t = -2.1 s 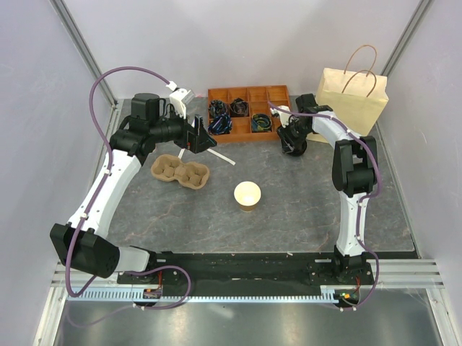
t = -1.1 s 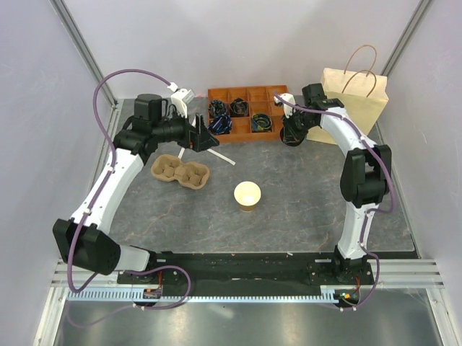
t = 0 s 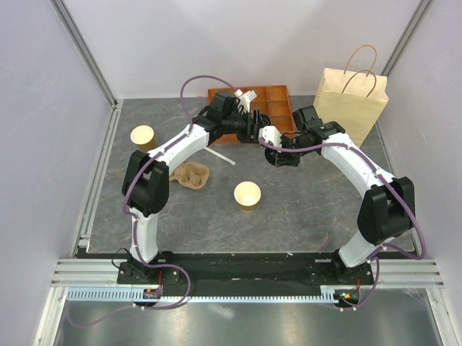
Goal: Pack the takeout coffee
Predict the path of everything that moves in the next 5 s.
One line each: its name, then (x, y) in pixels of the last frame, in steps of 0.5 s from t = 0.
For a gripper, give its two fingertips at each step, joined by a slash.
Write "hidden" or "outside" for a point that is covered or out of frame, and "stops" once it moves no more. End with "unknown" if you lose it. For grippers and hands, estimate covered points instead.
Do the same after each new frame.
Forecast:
black cup lid: (276, 154) (276, 155) (276, 155) (276, 155) (276, 154) (275, 154) (273, 155) (272, 150) (237, 154) (230, 183) (240, 179)
robot's left gripper: (265, 142)/(273, 141) (268, 149)/(274, 147) (264, 146)/(274, 144) (269, 146)/(277, 145) (269, 148)/(275, 148) (271, 148)/(273, 148) (276, 147)/(276, 147) (267, 140)/(267, 140) (219, 165)/(219, 165) (221, 189)/(221, 189) (230, 186)/(230, 186)
robot's right gripper: (276, 164)/(276, 164) (276, 163)/(276, 163) (277, 164)/(277, 164) (276, 165)/(276, 165) (276, 164)/(276, 164) (277, 162)/(277, 162) (277, 166)/(280, 153) (282, 144)/(294, 125) (290, 140)/(308, 123) (272, 174)/(281, 170) (249, 177)/(255, 175)

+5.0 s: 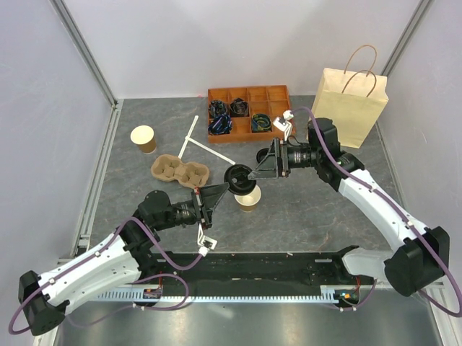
black cup lid: (240, 180) (243, 177) (247, 164) (260, 146) (264, 152) (261, 155) (259, 157) (257, 158) (253, 164) (248, 184) (250, 186)
robot's left gripper: (229, 186)/(229, 186) (232, 184)/(232, 184) (218, 174)/(218, 182) (225, 157)/(232, 162) (242, 153)/(246, 153) (245, 156)/(249, 155) (246, 157)/(249, 157) (245, 158)/(248, 158) (242, 164)/(242, 164) (242, 181)/(242, 181) (244, 176)/(244, 176)
robot's right gripper: (249, 176)/(255, 175) (248, 178)/(249, 179) (252, 165)/(252, 166) (263, 149)/(265, 150) (266, 156)/(269, 157) (261, 160)/(264, 160) (260, 161)/(263, 161) (258, 162)/(262, 162) (251, 166)/(266, 166) (270, 174)/(283, 172) (275, 181)/(285, 180)

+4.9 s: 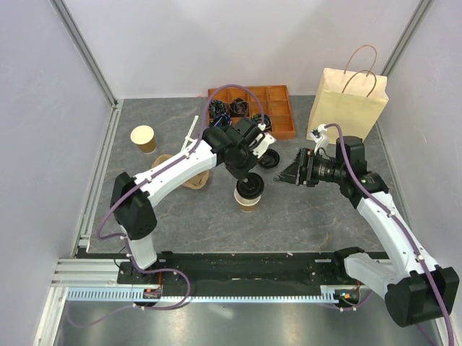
robot's left gripper: (244, 178)/(244, 178) (244, 184)/(244, 184) (243, 185)/(243, 185) (244, 185)/(244, 185) (242, 177)/(249, 186) (210, 151)/(228, 163) (219, 177)/(230, 185) (226, 183)/(233, 189) (228, 187)/(232, 189) (243, 178)/(245, 181) (240, 191)/(242, 192)
robot's right gripper: (275, 179)/(285, 179) (275, 184)/(286, 183) (275, 184)/(286, 183) (274, 184)/(285, 183) (274, 185)/(284, 184) (266, 185)/(269, 184) (248, 193)/(248, 193) (249, 194)/(249, 194) (254, 195)/(254, 195) stops

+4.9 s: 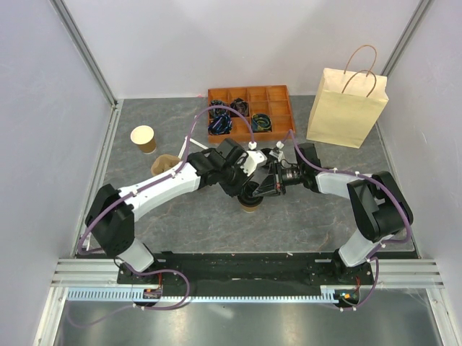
robot's left gripper: (240, 191)/(242, 193) (240, 192)/(242, 194) (250, 199)/(251, 201) (247, 196)/(249, 199) (242, 181)/(245, 183) (251, 190)/(253, 191) (250, 194)/(252, 194) stops
robot's right gripper: (254, 195)/(254, 195) (253, 194)/(253, 194) (253, 194)/(253, 194) (253, 194)/(253, 194) (253, 184)/(253, 185) (263, 180)/(265, 180) (263, 181)/(266, 180) (258, 184)/(260, 183) (256, 181)/(260, 179) (257, 192)/(259, 191) (254, 179)/(257, 179)

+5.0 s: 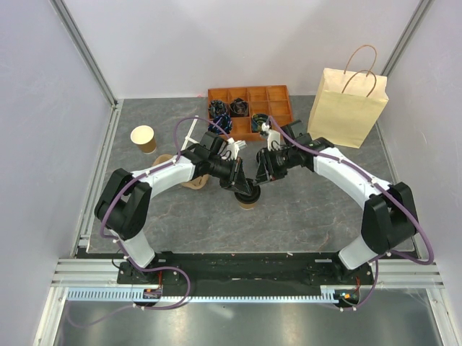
black cup lid: (248, 191) (248, 191) (247, 190) (247, 189) (246, 189) (246, 189) (245, 191) (245, 191) (245, 190) (247, 183) (246, 161)
brown paper cup: (248, 195) (248, 195) (247, 193) (247, 193) (246, 193) (246, 193) (245, 195) (245, 195) (245, 195) (247, 188) (246, 166)
robot's left gripper: (250, 193)/(251, 193) (250, 193)/(251, 193) (250, 185)/(253, 185) (237, 164)/(241, 166) (236, 167)/(240, 171) (238, 181)/(240, 184) (236, 179)/(241, 184) (230, 176)/(239, 184) (227, 194)/(236, 201) (234, 190)/(242, 195) (234, 168)/(242, 171)
robot's right gripper: (254, 183)/(258, 183) (255, 182)/(257, 182) (253, 173)/(257, 173) (253, 188)/(255, 188) (251, 189)/(253, 189) (251, 189)/(252, 189) (250, 189)/(252, 189) (248, 181)/(253, 180) (254, 194)/(261, 193) (253, 190)/(259, 191) (253, 166)/(258, 167)

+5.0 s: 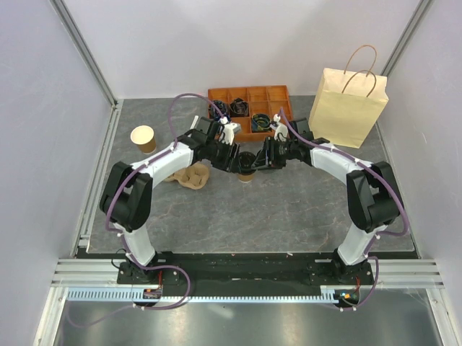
black cup lid: (246, 162) (243, 145) (243, 147) (242, 153) (242, 153) (242, 153) (242, 153) (242, 153) hidden hidden hidden
brown paper cup: (246, 168) (243, 152) (242, 155) (242, 159) (242, 159) (242, 159) (242, 159) hidden hidden hidden hidden
cardboard cup carrier: (180, 172) (180, 172) (180, 172) (180, 172) (180, 172) (180, 172) (181, 172) (178, 179) (182, 185) (187, 186) (189, 187)
robot's left gripper: (234, 169)/(242, 172) (233, 152)/(242, 154) (221, 140)/(232, 146) (181, 163)/(189, 173) (175, 177)/(174, 187) (175, 172)/(174, 180) (174, 176)/(174, 176) (172, 183)/(172, 183) (183, 189)/(183, 189) (186, 188)/(186, 188) (188, 190)/(188, 190)
robot's right gripper: (253, 168)/(258, 169) (249, 149)/(255, 151) (248, 139)/(259, 141) (249, 153)/(260, 153) (230, 183)/(238, 179) (229, 185)/(238, 182) (228, 185)/(237, 182) (224, 181)/(233, 177) (200, 189)/(209, 187) (191, 185)/(195, 185) (190, 177)/(196, 177)

